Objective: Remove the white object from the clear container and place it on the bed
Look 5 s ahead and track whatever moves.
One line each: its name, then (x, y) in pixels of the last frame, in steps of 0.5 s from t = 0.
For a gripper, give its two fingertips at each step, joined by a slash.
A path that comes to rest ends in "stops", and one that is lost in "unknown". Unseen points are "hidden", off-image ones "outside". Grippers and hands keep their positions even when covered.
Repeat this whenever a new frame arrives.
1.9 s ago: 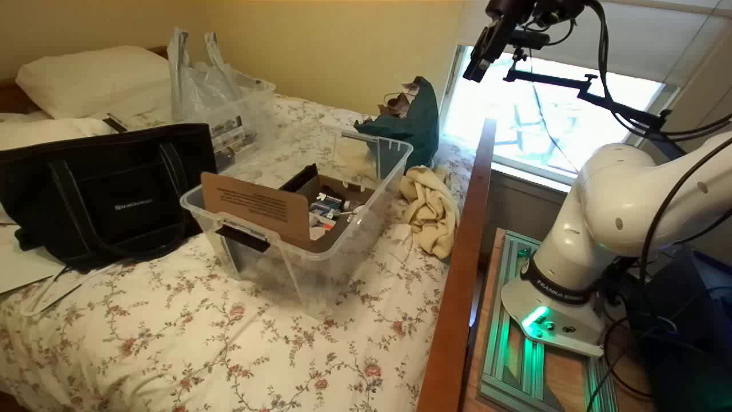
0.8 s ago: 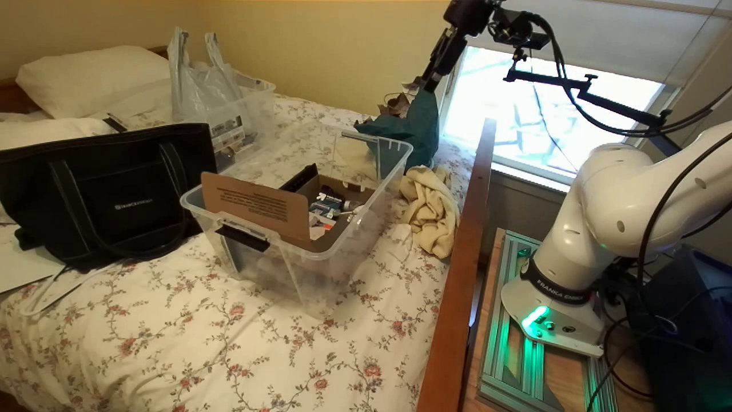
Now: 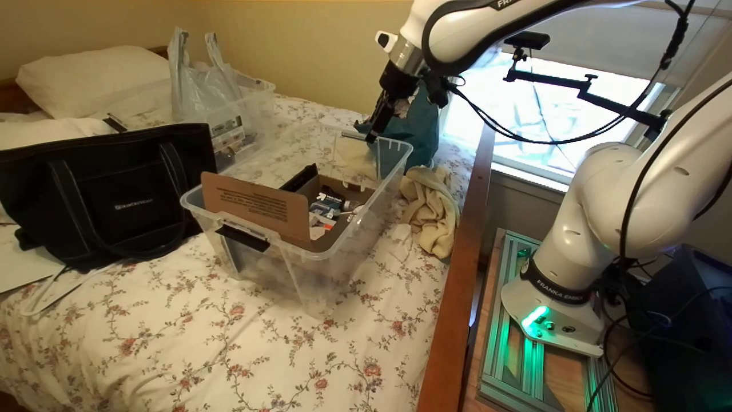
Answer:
gripper: (373, 123)/(369, 140) (362, 150)/(358, 169) (351, 167)/(349, 186) (344, 174)/(343, 193) (348, 178)/(346, 197) (344, 194)/(344, 215) (334, 201)/(335, 221) (329, 200)/(330, 221) (331, 200)/(333, 215) (337, 205)/(338, 211) (339, 206)/(340, 210)

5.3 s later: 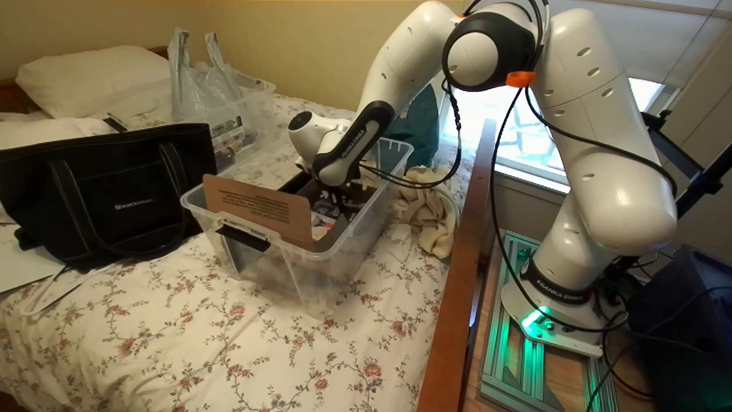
white adapter with short cable: (353, 206) (360, 192) (359, 189) (357, 182) (347, 171) (334, 161) (304, 137) (273, 113) (268, 109) (264, 110) (253, 112)
gripper: (341, 203)/(342, 207) (348, 191)/(349, 194) (346, 181)/(346, 185) (344, 165)/(343, 168) (337, 148)/(334, 151) (328, 139)/(325, 140) (304, 111)/(299, 111) (279, 86)/(274, 84) (275, 84)/(270, 83) (270, 86)/(265, 85) (257, 87)/(252, 86)

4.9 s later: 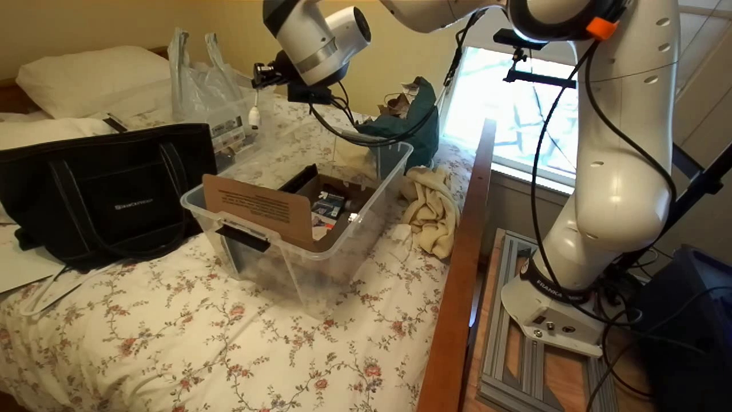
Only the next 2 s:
gripper: (259, 85)/(253, 84) (250, 99)/(244, 99) (258, 97)/(239, 98) (282, 96)/(258, 99) (300, 109)/(279, 112)

